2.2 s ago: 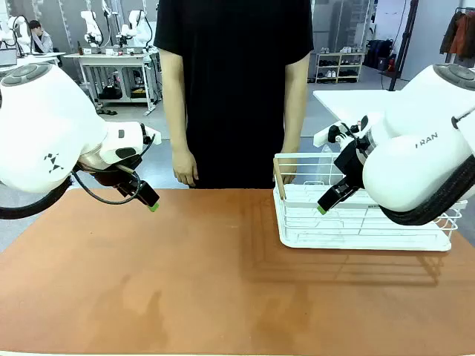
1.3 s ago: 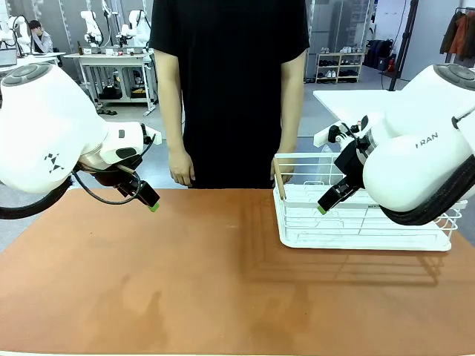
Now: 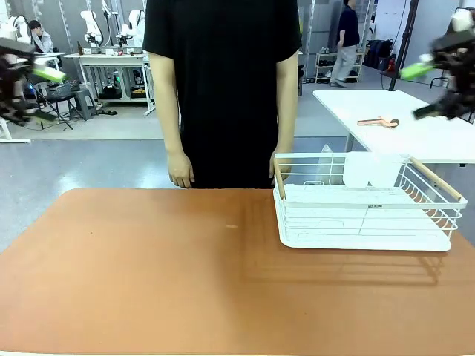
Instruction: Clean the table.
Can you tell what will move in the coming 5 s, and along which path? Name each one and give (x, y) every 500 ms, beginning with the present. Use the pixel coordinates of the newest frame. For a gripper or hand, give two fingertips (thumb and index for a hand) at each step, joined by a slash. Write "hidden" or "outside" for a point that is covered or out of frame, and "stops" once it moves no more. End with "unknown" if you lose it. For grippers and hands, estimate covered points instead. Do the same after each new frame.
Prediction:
pink lint roller: (380, 122) (380, 122) (380, 122) (380, 122) (380, 119) (343, 119) (279, 126) (232, 124) (256, 123) (306, 128) (322, 130)
hand on the left: (193, 182)/(189, 188) (199, 184)/(195, 190) (219, 186)/(214, 192) (252, 178)/(245, 184) (278, 170)/(270, 175) (271, 169)/(265, 175) (254, 150)/(248, 158) (227, 120)/(223, 131) (221, 134)/(225, 145) (212, 170)/(212, 178) (207, 178)/(205, 185)
hand on the right: (270, 177)/(275, 184) (270, 165)/(275, 173) (286, 151)/(291, 157) (328, 135)/(335, 136) (368, 119)/(373, 120) (343, 118)/(342, 128) (286, 118)/(288, 128) (238, 111)/(243, 119) (261, 118)/(256, 132) (312, 121)/(306, 133) (328, 122)/(321, 135)
robot's left gripper: (71, 85)/(66, 122) outside outside outside stops
robot's right gripper: (407, 117)/(398, 80) outside outside outside stops

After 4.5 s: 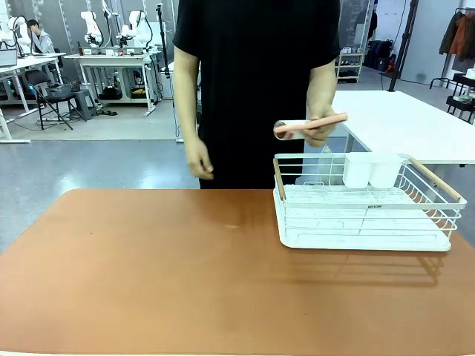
pink lint roller: (306, 128) (322, 130) (338, 133) (334, 130) (334, 128) (337, 128) (340, 126) (343, 123) stops
hand on the left: (212, 170)/(212, 178) (207, 178)/(205, 185) (203, 186)/(197, 193) (190, 186)/(185, 192) stops
hand on the right: (312, 121)/(306, 133) (328, 122)/(321, 135) (344, 122)/(336, 137) (340, 120)/(331, 135) (339, 118)/(331, 133) (342, 116)/(334, 132) (345, 115)/(337, 131) (348, 113)/(339, 129) (350, 112)/(340, 130) (351, 113)/(341, 133) (326, 121)/(322, 137)
robot's right gripper: outside outside outside outside (437, 121)/(418, 77) (381, 129)/(364, 88) (365, 135)/(350, 100) (360, 125)/(354, 108) (359, 118)/(357, 114) stops

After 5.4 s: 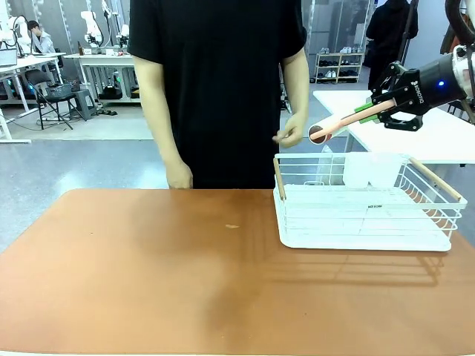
white wire dish rack: (367, 203) (367, 203) (367, 202) (367, 201) (289, 177) (211, 153) (194, 130) (205, 129) (213, 129) (202, 124) (199, 124)
pink lint roller: (346, 122) (346, 122) (346, 122) (346, 122) (346, 122) (346, 122) (346, 122) (346, 122) (350, 123) (370, 130) (383, 144)
hand on the left: (191, 185)/(187, 193) (238, 167)/(240, 175) (258, 175)/(255, 193) (277, 183)/(271, 211) (216, 162)/(209, 186) (155, 141)/(147, 161) (152, 119)/(139, 134) (159, 119)/(145, 134) (163, 117)/(150, 134) (154, 114)/(146, 133) (152, 112)/(145, 132)
hand on the right: (275, 138)/(283, 143) (303, 156)/(309, 163) (360, 167)/(367, 182) (418, 178)/(425, 201) (349, 159)/(356, 181) (281, 140)/(288, 161) (270, 119)/(274, 148) (280, 118)/(284, 145) (282, 120)/(287, 144) (266, 117)/(271, 137) (263, 115)/(267, 135)
robot's right gripper: (361, 121)/(358, 112) (361, 121)/(358, 112) (361, 121)/(358, 112) (361, 121)/(358, 112) (361, 121)/(358, 112) (361, 121)/(358, 112) (361, 121)/(358, 112) (361, 121)/(358, 112) (361, 121)/(358, 112) (396, 118)/(389, 111) (402, 134)/(395, 130)

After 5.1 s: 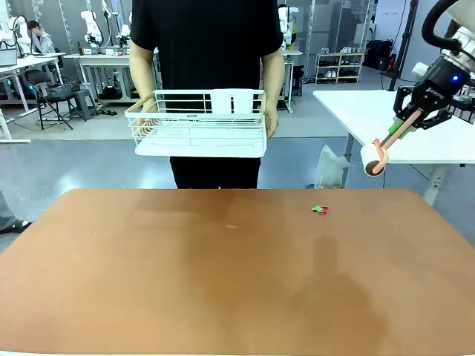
white wire dish rack: (198, 124) (213, 124) (221, 125) (222, 125) (221, 124) stops
pink lint roller: (385, 147) (386, 154) (377, 167) (367, 178) (360, 188) (355, 193) (331, 193) (297, 194) (283, 190) (303, 165) (354, 154)
green paper scrap: (317, 209) (317, 209) (317, 209) (317, 209) (317, 209) (317, 209) (306, 204) (291, 198) hidden hidden hidden
red paper scrap: (324, 211) (324, 211) (324, 211) (324, 211) (324, 211) (324, 211) (311, 207) (288, 202) (272, 196) (292, 171) (346, 165)
hand on the left: (152, 112)/(145, 131) (165, 113)/(157, 132) (172, 114)/(164, 133) (172, 115)/(164, 133) (171, 113)/(163, 132) stops
hand on the right: (263, 115)/(266, 135) (277, 115)/(280, 136) (285, 117)/(288, 137) (286, 117)/(289, 137) (284, 116)/(287, 136) (282, 115)/(285, 135) stops
robot's right gripper: (398, 137)/(391, 133) (400, 138)/(393, 134) (389, 161)/(383, 158) (378, 169)/(373, 165) (371, 178)/(366, 175) (368, 185)/(363, 181) (351, 186)/(346, 183) (305, 189)/(301, 185) (291, 189)/(287, 185) (311, 159)/(306, 156) (368, 139)/(361, 136)

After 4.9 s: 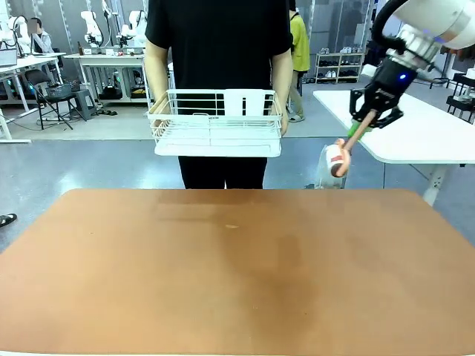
white wire dish rack: (216, 124) (221, 124) (226, 125) (232, 126) (238, 131) (238, 154) (234, 186) (240, 203) stops
pink lint roller: (345, 149) (392, 175) (405, 185) (409, 188) stops
red paper scrap: (336, 159) (384, 190) (398, 200) (402, 204) stops
hand on the left: (167, 113)/(160, 132) (171, 113)/(164, 131) (175, 113)/(167, 131) (179, 113)/(171, 132) (184, 115)/(176, 135) (177, 137)/(170, 158) (163, 168)/(157, 191) (164, 177)/(158, 196) (164, 178)/(158, 190) (186, 167)/(183, 178) (187, 170)/(183, 181)
hand on the right: (278, 114)/(281, 134) (283, 114)/(286, 134) (289, 115)/(291, 135) (294, 115)/(297, 135) (299, 118)/(303, 138) (302, 138)/(306, 158) (306, 165)/(310, 187) (316, 178)/(321, 196) (317, 180)/(323, 195) (299, 169)/(298, 182) (294, 170)/(294, 181)
robot's right gripper: (358, 139)/(351, 136) (402, 157)/(392, 156) (421, 173)/(410, 172) stops

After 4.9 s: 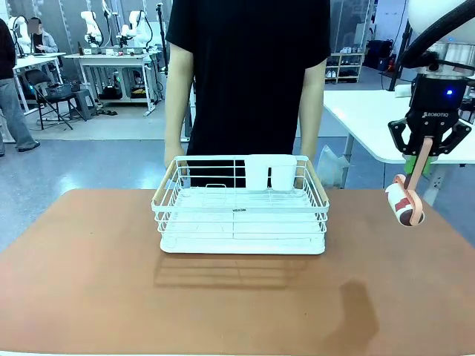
pink lint roller: (409, 188) (401, 182) (383, 167) (378, 181) (372, 192) (367, 201) (367, 208) (368, 214) (369, 220) (370, 226) (370, 226)
red paper scrap: (402, 204) (398, 202) hidden hidden hidden hidden hidden hidden hidden (360, 212) (360, 212)
hand on the left: (183, 168)/(179, 180) (190, 176)/(187, 185) (169, 177)/(165, 185) (196, 174)/(194, 182) stops
hand on the right: (300, 170)/(298, 182) (273, 169)/(276, 180) (257, 168)/(261, 178) (277, 168)/(280, 179) (279, 168)/(282, 179) (280, 168)/(283, 179) (278, 169)/(281, 179) stops
robot's right gripper: (421, 172)/(410, 171) (412, 167)/(401, 164) (395, 153)/(389, 148) (388, 176)/(385, 170) (384, 189)/(382, 183) (375, 196)/(374, 191) (378, 205)/(375, 194) (394, 212)/(382, 189) (410, 212)/(391, 188) stops

